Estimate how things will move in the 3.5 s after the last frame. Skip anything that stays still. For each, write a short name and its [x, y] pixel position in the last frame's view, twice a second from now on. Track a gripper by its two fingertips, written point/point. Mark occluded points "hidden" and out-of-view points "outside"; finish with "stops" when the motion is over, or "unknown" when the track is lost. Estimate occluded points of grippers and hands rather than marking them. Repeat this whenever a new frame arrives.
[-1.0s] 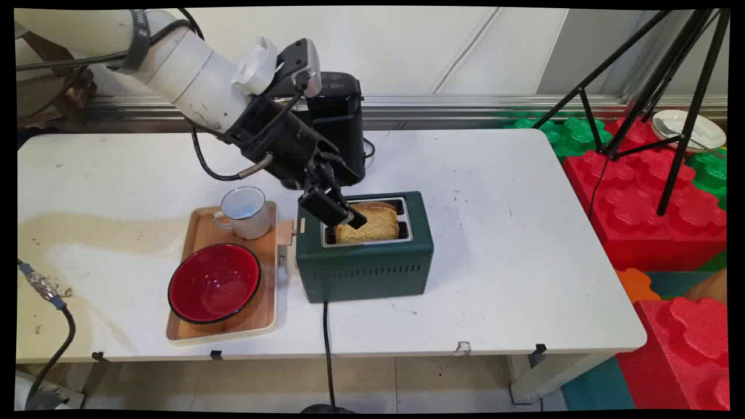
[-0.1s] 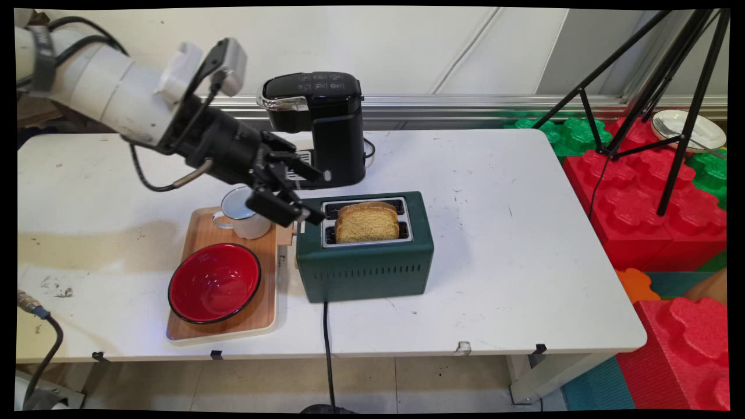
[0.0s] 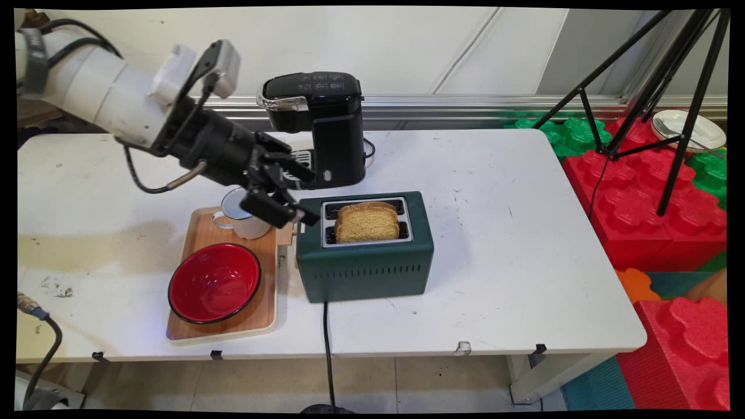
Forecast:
beige toaster lever: [285, 233] [285, 233] [285, 233] [285, 233] [285, 233] [286, 234] [289, 241] [291, 247]
black robot gripper: [314, 220]/[312, 177] [289, 228]/[289, 186] [274, 234]/[275, 191] [276, 224]/[277, 209] [277, 221]/[280, 217] [286, 227]/[289, 223] [292, 235]/[295, 230] [297, 241]/[299, 235]

